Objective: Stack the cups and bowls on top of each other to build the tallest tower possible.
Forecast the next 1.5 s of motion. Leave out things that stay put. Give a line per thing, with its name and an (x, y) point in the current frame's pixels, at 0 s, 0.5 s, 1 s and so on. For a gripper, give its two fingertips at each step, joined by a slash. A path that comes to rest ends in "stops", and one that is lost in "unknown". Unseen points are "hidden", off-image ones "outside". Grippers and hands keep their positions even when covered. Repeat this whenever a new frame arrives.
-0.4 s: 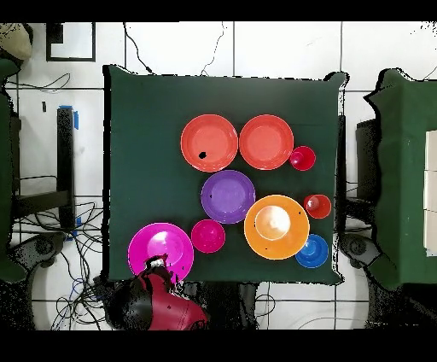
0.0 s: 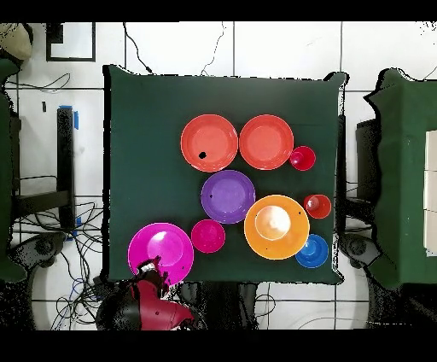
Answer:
gripper: (161, 259)/(167, 271) (150, 262)/(156, 273) (143, 258)/(148, 269) (137, 245)/(142, 256)

